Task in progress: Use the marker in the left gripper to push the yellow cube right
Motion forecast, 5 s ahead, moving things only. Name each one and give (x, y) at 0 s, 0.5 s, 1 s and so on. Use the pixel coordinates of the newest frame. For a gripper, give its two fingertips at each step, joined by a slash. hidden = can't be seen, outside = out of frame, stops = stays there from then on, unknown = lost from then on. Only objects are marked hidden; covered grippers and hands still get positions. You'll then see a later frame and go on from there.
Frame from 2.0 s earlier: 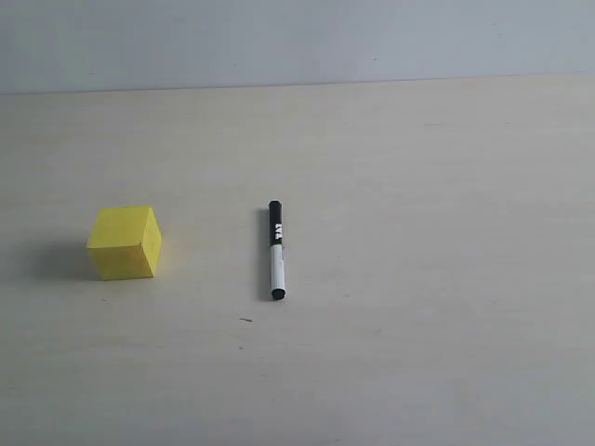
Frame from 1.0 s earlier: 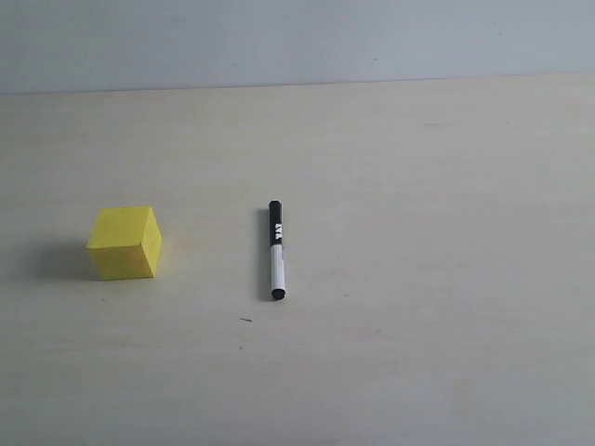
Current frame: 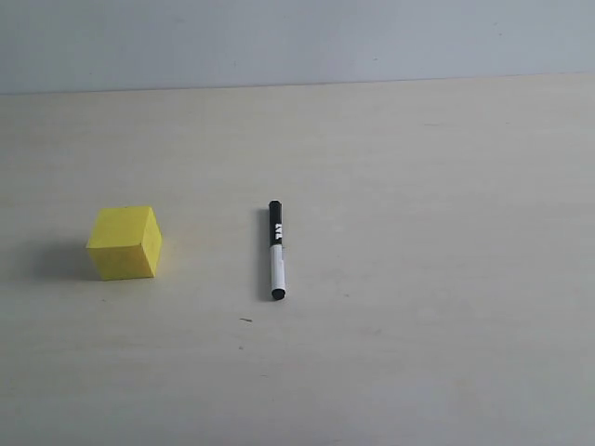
black and white marker: (277, 250) (277, 250) (277, 250) (277, 250) (277, 250) (277, 250) (277, 250) (277, 250) (278, 249) (283, 212) (247, 84)
robot's left gripper: outside outside outside/(4, 43) (203, 165)/(255, 166) (257, 239)/(306, 242) (254, 257)/(302, 260) (260, 258)/(301, 261) (261, 257)/(302, 260) (261, 261)/(302, 263) (283, 230)/(299, 234) (250, 75)/(261, 89)

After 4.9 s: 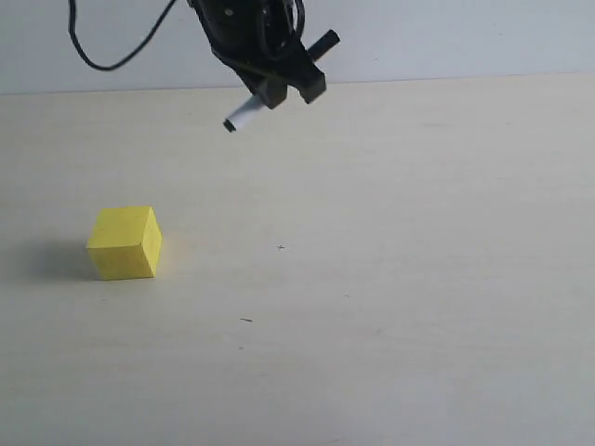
black and white marker: (282, 81) (115, 120) (6, 236) (7, 266) (17, 255) (30, 244) (62, 242) (110, 242) (107, 245) (112, 226) (106, 255)
yellow cube: (125, 242) (125, 242) (125, 242) (125, 242) (125, 242) (150, 243) (182, 243) (212, 240) (221, 238) (224, 240) (230, 238)
robot's left gripper: (263, 91)/(275, 103) (52, 115)/(61, 130) outside outside (6, 250)/outside (73, 233)/(66, 248) (27, 244)/(21, 259) (119, 232)/(113, 247) (87, 256)/(85, 270) (139, 215)/(142, 229) (78, 272)/(80, 286)

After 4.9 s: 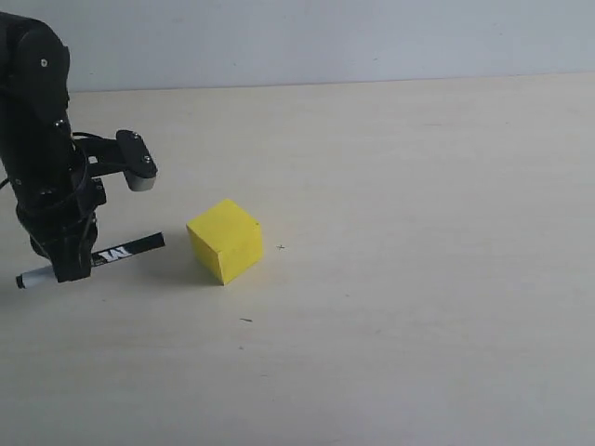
black and white marker: (91, 260) (167, 233) (112, 225) (127, 216) (142, 222) (206, 223) (205, 239) (209, 231) (217, 206) (233, 206) (264, 213)
yellow cube: (225, 241) (250, 227) (250, 227) (250, 227) (250, 227) (303, 229) (303, 229) (314, 228) (333, 227) (349, 228) (371, 231)
robot's left gripper: (75, 264)/(77, 278) (155, 238)/(158, 251) (103, 220)/(99, 236) (125, 215)/(121, 228) (141, 220)/(136, 233) (204, 221)/(199, 234) (186, 237)/(184, 250) (217, 232)/(216, 246) (198, 205)/(195, 219) (217, 208)/(214, 221) (272, 213)/(268, 226)

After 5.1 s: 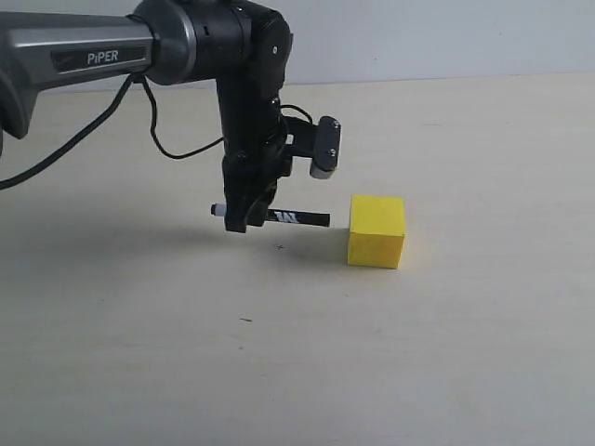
black and white marker: (271, 215) (277, 216) (317, 222) (307, 227) (305, 220) (305, 215) (318, 220) (353, 230) (366, 235) (379, 238) (398, 221)
yellow cube: (376, 231) (384, 232) (416, 235) (418, 235) (431, 235) (442, 234) (442, 234) (442, 234) (456, 235) (470, 236) (491, 234)
robot's left gripper: (259, 210)/(255, 223) (273, 216)/(269, 229) (295, 207)/(292, 221) (302, 231)/(300, 244) (329, 219)/(327, 233) (293, 211)/(292, 224) (298, 216)/(298, 229) (336, 224)/(336, 238) (342, 224)/(341, 238) (375, 230)/(374, 245) (379, 214)/(380, 229)

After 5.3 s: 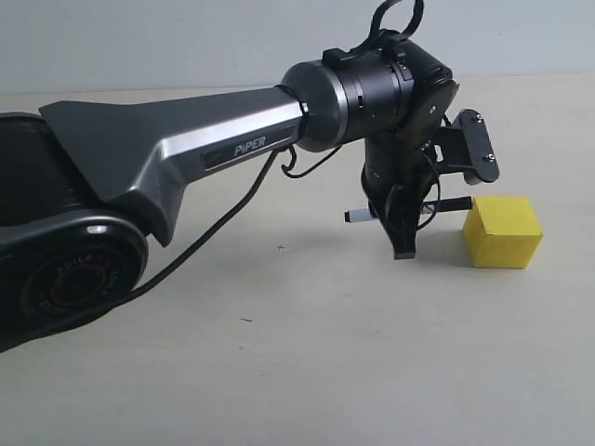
black and white marker: (409, 210) (365, 177) (338, 199) (287, 246) (282, 248) (282, 258) (287, 258) (286, 257) (282, 257) stops
robot's left gripper: (390, 204)/(393, 219) (346, 178)/(355, 192) (324, 204)/(341, 210) (278, 254)/(296, 255) (274, 258)/(291, 258) (275, 268)/(292, 268) (271, 267)/(302, 266) (271, 266)/(305, 265) (273, 259)/(307, 259) (270, 137)/(271, 138) (247, 232)/(248, 232)

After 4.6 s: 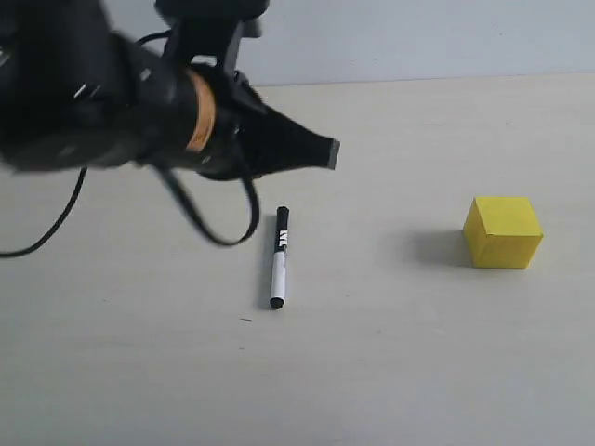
robot's left gripper: (274, 149)/(274, 149) (248, 235)/(248, 235) (216, 228)/(216, 228) outside outside outside outside outside outside outside outside

